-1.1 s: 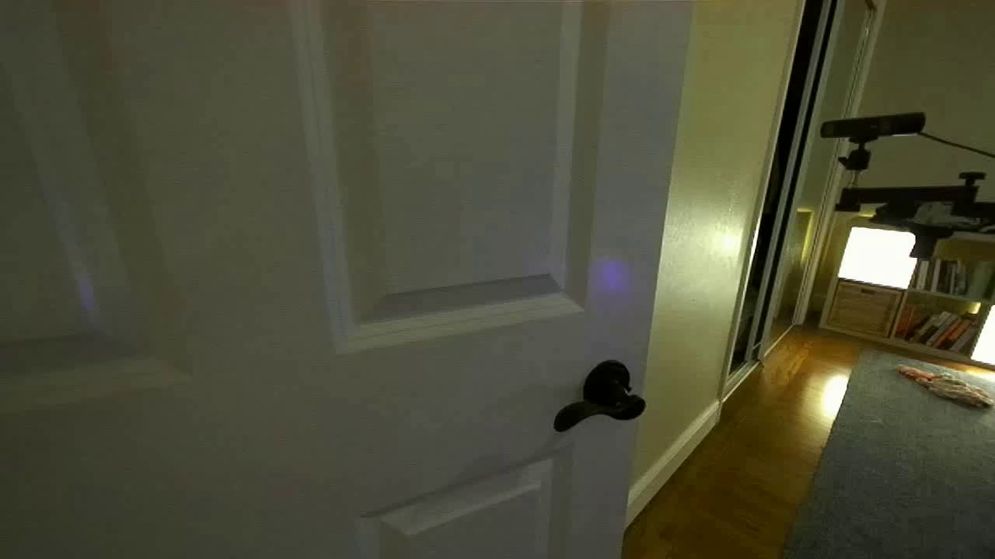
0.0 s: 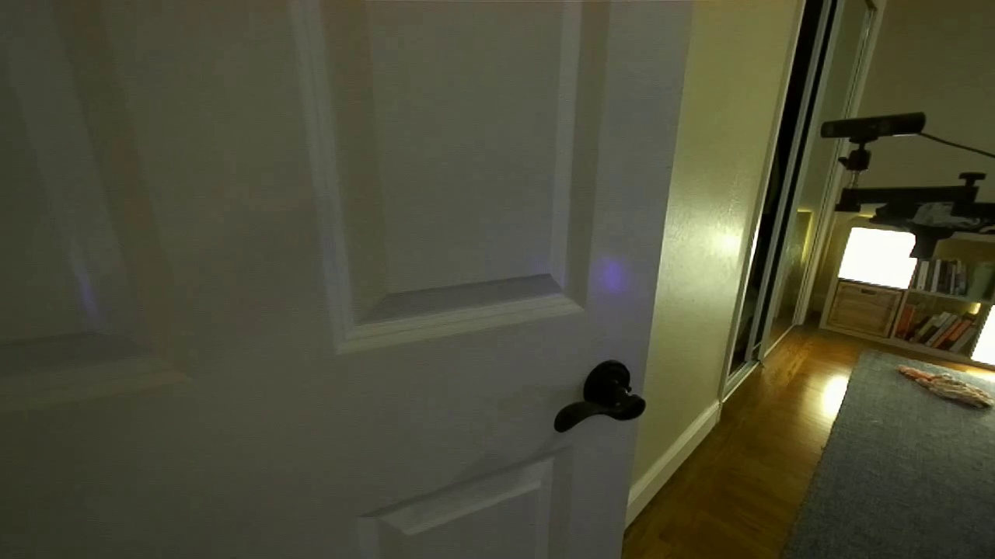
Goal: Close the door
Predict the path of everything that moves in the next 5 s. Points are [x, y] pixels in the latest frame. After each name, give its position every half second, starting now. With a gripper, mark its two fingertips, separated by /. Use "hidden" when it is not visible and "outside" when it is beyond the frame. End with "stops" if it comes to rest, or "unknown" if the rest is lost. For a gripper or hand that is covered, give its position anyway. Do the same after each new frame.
white panelled door with dark lever handle: [328, 275] [328, 275] [328, 275] [326, 275] [314, 275] [293, 276] [273, 277] [261, 278] stops
gripper: outside [854, 207]/[810, 202] [727, 229]/[698, 227] [645, 201]/[642, 200] [618, 192]/[613, 191] [568, 201]/[564, 200] [520, 214]/[517, 214] [488, 213]/[484, 213] [466, 211]/[462, 211] [457, 214]/[453, 215] [457, 219]/[455, 219]

